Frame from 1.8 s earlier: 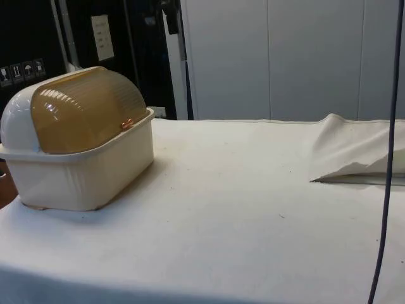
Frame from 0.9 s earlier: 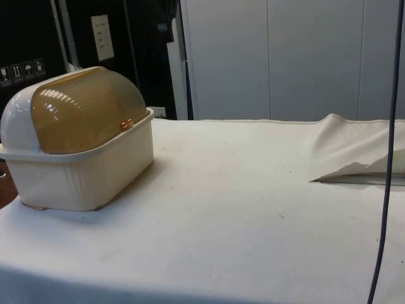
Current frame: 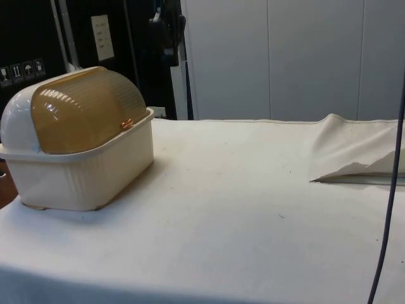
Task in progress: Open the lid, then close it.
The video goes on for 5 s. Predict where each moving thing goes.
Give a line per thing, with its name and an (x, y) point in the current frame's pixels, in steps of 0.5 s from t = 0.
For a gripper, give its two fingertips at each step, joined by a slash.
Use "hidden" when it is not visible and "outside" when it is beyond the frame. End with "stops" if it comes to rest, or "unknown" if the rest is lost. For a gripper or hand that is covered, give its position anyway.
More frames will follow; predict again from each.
translucent amber lid: (87, 109) (87, 109) (87, 109) (87, 109) (87, 109) (87, 109) (87, 109) (87, 109) (82, 107) (77, 105) (73, 101)
black robot gripper: (173, 66)/(175, 64) (167, 87)/(170, 85) (158, 103)/(161, 101) (150, 116)/(153, 114) (140, 124)/(144, 122) (137, 130)/(140, 128) (135, 129)/(138, 127) (133, 129)/(136, 127) (128, 124)/(131, 122) (123, 119)/(127, 117) (116, 105)/(119, 103)

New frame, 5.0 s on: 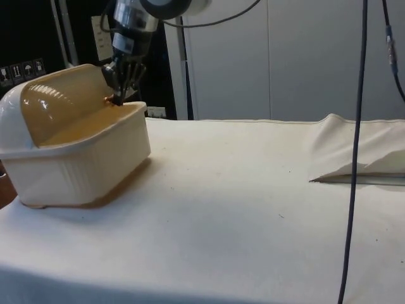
translucent amber lid: (73, 101) (74, 97) (69, 95) (66, 96) (65, 96) (65, 96) (65, 96) (66, 96) (68, 95) (72, 96) (74, 100)
black robot gripper: (116, 105)/(119, 103) (109, 91)/(113, 90) (92, 84)/(96, 83) (83, 77)/(87, 75) (78, 68)/(82, 67) (73, 66)/(77, 64) (68, 64)/(71, 62) (69, 67)/(73, 66) (73, 72)/(77, 71) (84, 81)/(88, 80) (99, 95)/(103, 94)

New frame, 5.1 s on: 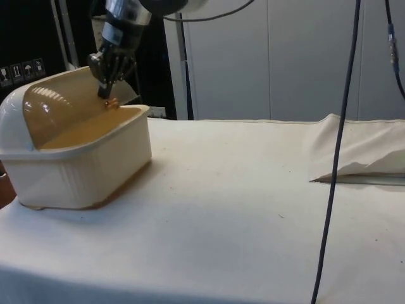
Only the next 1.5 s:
translucent amber lid: (75, 101) (86, 108) stops
black robot gripper: (102, 98)/(106, 97) (117, 115)/(121, 114) (139, 118)/(143, 117) (159, 118)/(163, 117)

